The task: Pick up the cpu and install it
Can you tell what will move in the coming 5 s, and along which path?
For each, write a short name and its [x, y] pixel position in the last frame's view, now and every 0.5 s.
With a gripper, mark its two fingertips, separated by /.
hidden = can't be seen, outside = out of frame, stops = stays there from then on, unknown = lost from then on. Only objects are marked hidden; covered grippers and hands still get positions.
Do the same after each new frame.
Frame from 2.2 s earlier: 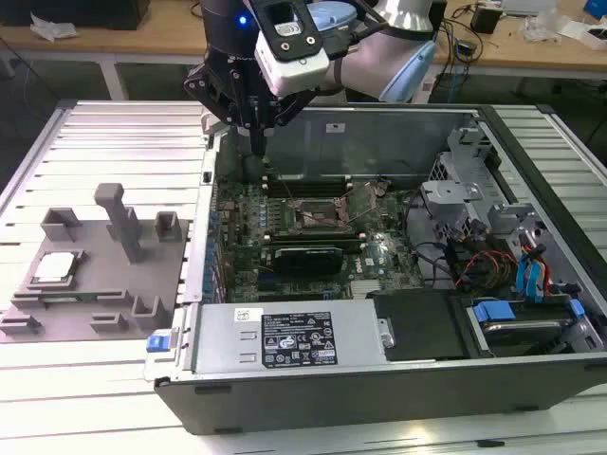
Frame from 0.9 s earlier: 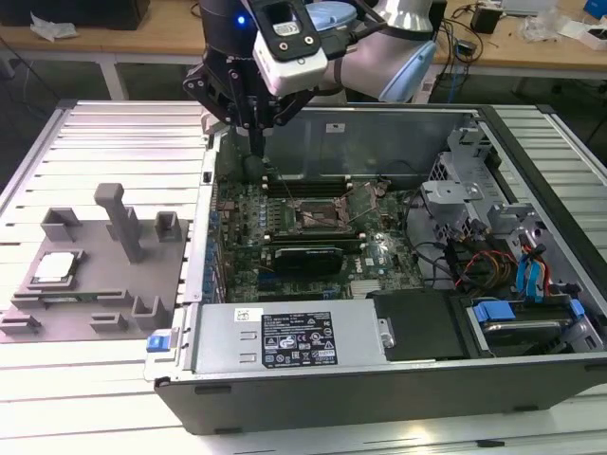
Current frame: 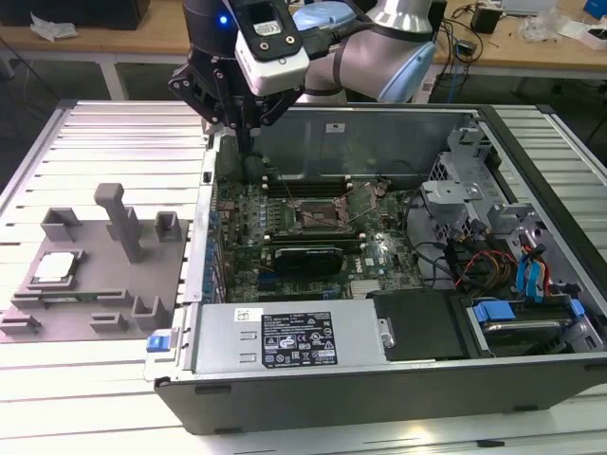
gripper: [247, 153]/[246, 153] [236, 153]/[235, 153] [226, 153]/[225, 153] [216, 153]/[216, 153] [203, 153]/[202, 153] [190, 153]/[189, 153] [178, 153]/[177, 153] [161, 153]/[161, 153] [148, 153]/[147, 153] [137, 153]/[136, 153] [126, 154]/[125, 154]

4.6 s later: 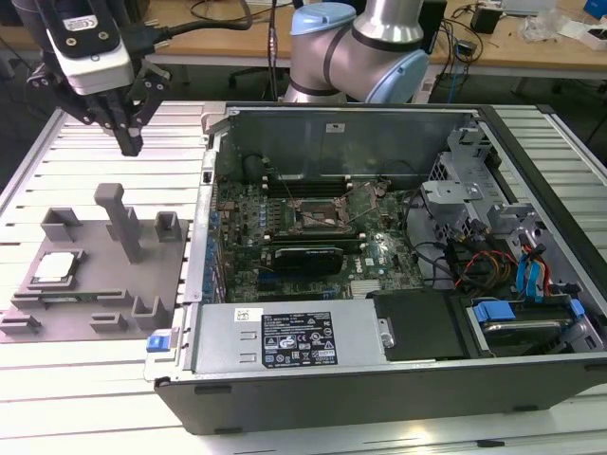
gripper: [135, 153]/[135, 153] [122, 154]/[121, 154] [108, 154]/[108, 154] [98, 154]/[97, 154] [85, 154]/[85, 154] [74, 154]/[73, 154] [64, 154]/[64, 154] [52, 157]/[51, 157] [42, 158]/[42, 158] [32, 159]/[32, 159] [25, 162]/[24, 162]

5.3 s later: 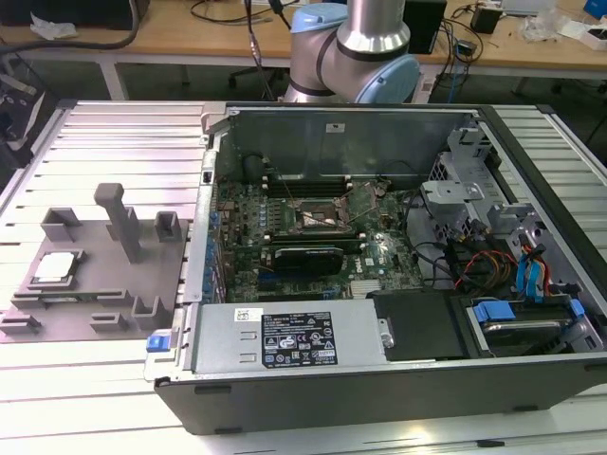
gripper: [25, 166]/[24, 166] [30, 174]/[29, 174] [34, 182]/[34, 182] [39, 189]/[39, 189] [42, 194]/[41, 194] [42, 194]/[42, 194] [42, 194]/[42, 194] [42, 196]/[41, 196] [43, 201]/[42, 201] [42, 209]/[42, 209] [41, 215]/[40, 215]

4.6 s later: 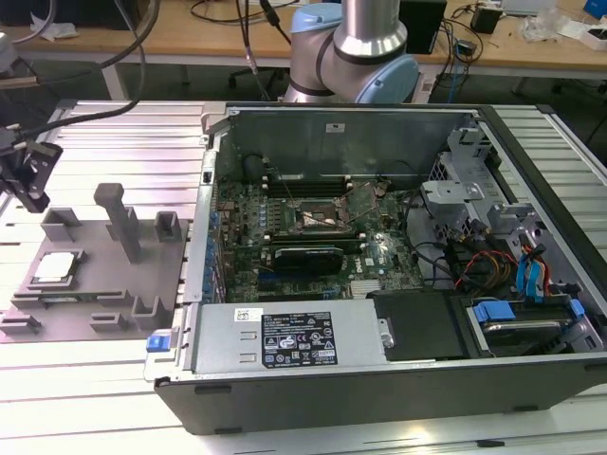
gripper: [42, 210]/[42, 210] [41, 216]/[41, 216] [41, 222]/[41, 222] [41, 227]/[41, 227] [42, 232]/[42, 232] [43, 238]/[43, 238] [44, 243]/[44, 243] [43, 251]/[43, 251] [45, 258]/[45, 258] [51, 263]/[51, 263] [53, 265]/[52, 265]

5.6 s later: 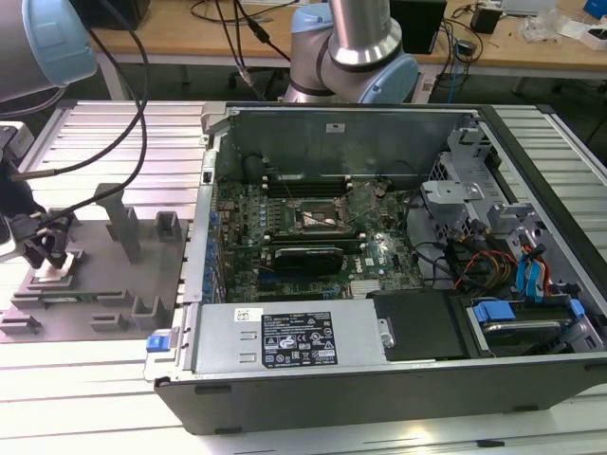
gripper: [60, 265]/[45, 265] [68, 264]/[36, 264] [71, 265]/[34, 264] stops

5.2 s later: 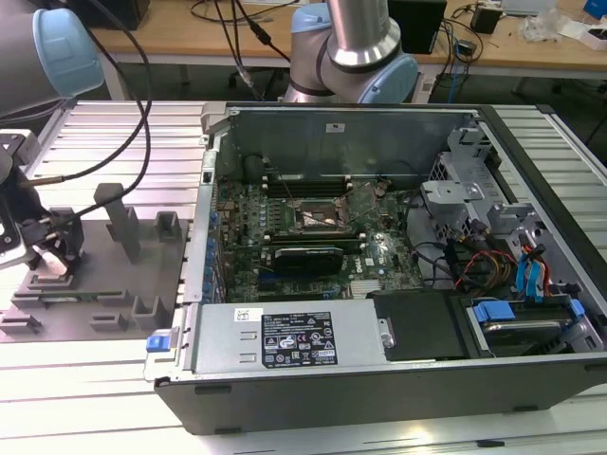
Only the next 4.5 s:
silver square CPU: [52, 264] [47, 258] [42, 252] [35, 244] [27, 235] [18, 224] [10, 214] [6, 205] [2, 197] [0, 191]
gripper: [73, 266]/[41, 266] [70, 261]/[37, 261] [65, 255]/[32, 254] [59, 246]/[25, 246] [53, 238]/[18, 238] [44, 226]/[8, 226] [38, 218]/[1, 217] [32, 209]/outside [25, 199]/outside [21, 193]/outside

